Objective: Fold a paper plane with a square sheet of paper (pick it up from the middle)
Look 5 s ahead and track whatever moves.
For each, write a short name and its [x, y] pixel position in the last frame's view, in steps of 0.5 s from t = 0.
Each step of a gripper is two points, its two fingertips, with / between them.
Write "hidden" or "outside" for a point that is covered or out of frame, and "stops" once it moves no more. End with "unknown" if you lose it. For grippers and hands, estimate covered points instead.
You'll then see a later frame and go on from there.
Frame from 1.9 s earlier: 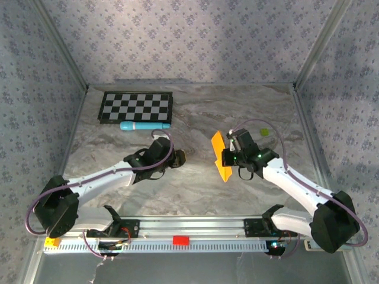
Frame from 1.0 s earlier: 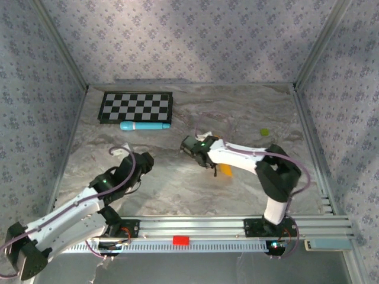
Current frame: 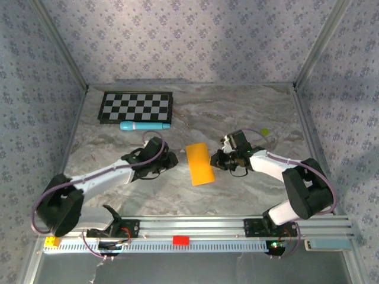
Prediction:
robot's left gripper: [168, 164]/[175, 160] [181, 167]/[187, 164] [187, 168]/[192, 165] [190, 169]/[195, 166] [191, 168]/[195, 165] [191, 167]/[196, 165] [191, 166]/[197, 163] [192, 165]/[196, 163] [192, 166]/[193, 165] [190, 166]/[191, 165] [190, 166]/[190, 166]
robot's right gripper: [210, 164]/[211, 164] [208, 168]/[209, 168] [208, 168]/[209, 168] [208, 168]/[209, 168] [208, 168]/[209, 168] [208, 168]/[209, 168] [209, 168]/[209, 168] [209, 168]/[209, 168] [209, 167]/[212, 170] [201, 172]/[208, 168] [191, 191]/[197, 180]

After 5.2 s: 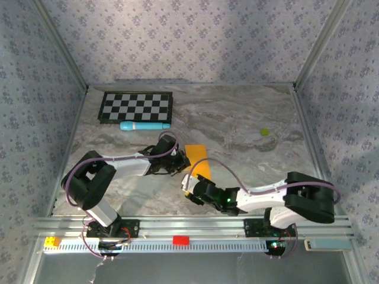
robot's left gripper: [189, 166]/[190, 166] [190, 166]/[190, 165] [188, 165]/[190, 164] [175, 164]/[183, 159] [175, 161]/[183, 156] [188, 152]/[193, 150] [186, 157]/[192, 154] [178, 171]/[187, 165] [186, 172]/[189, 170] [188, 170]/[188, 170] [188, 169]/[188, 169]
robot's right gripper: [188, 189]/[194, 179] [192, 181]/[194, 178] [194, 178]/[194, 178] [194, 171]/[195, 170] [194, 174]/[195, 174] [192, 179]/[192, 179] [192, 179]/[192, 179] [192, 178]/[192, 177] [192, 178]/[192, 178] [192, 181]/[198, 177] [183, 188]/[191, 179]

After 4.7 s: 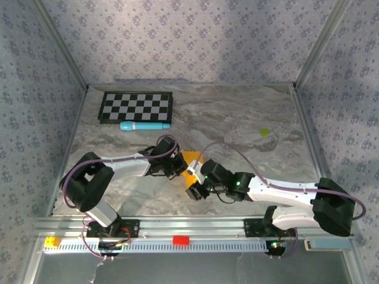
robot's left gripper: [188, 170]/[188, 170] [188, 169]/[188, 169] [188, 169]/[188, 169] [181, 168]/[186, 164] [182, 154]/[187, 151] [193, 164]/[195, 163] stops
robot's right gripper: [187, 189]/[194, 181] [182, 189]/[190, 180] [186, 184]/[186, 184] [188, 184]/[188, 184] [188, 183]/[188, 183] [190, 183]/[190, 183] [197, 180]/[197, 180] [199, 177]/[199, 177] stops

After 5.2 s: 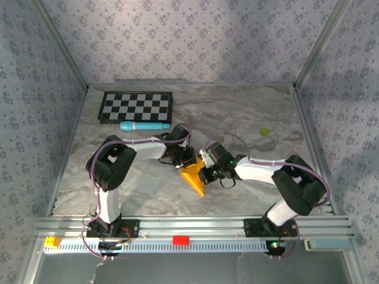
robot's left gripper: [194, 165]/[195, 165] [194, 165]/[195, 165] [194, 165]/[195, 165] [193, 165]/[196, 164] [187, 159]/[193, 156] [186, 169]/[186, 169] [192, 176]/[192, 176] stops

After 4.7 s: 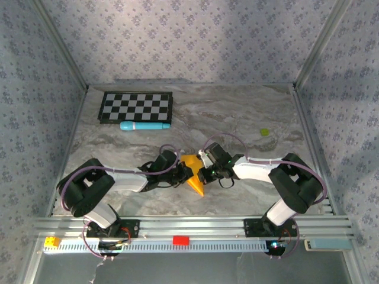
robot's right gripper: [199, 178]/[199, 178] [199, 178]/[199, 178] [199, 178]/[199, 177] [195, 174]/[198, 173] [192, 188]/[192, 188] [194, 190]/[195, 189] [200, 195]/[201, 195] [200, 192]/[201, 192] [195, 189]/[196, 189] [197, 188]/[197, 189] [199, 188]/[199, 188]

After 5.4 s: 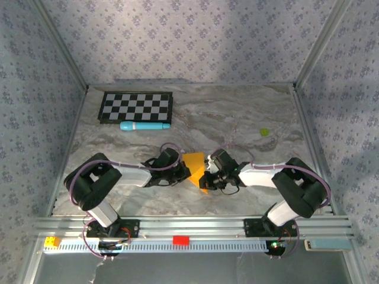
robot's left gripper: [190, 175]/[190, 175] [182, 168]/[182, 168] [188, 168]/[188, 168] [188, 174]/[188, 174] stops
robot's right gripper: [200, 187]/[200, 187] [200, 186]/[200, 186] [201, 187]/[201, 187] [201, 186]/[202, 186] [193, 181]/[194, 182] [195, 180]/[196, 181] [199, 183]/[200, 183] [195, 183]/[195, 183] [199, 183]/[200, 183] [208, 189]/[209, 190] [209, 194]/[210, 194]

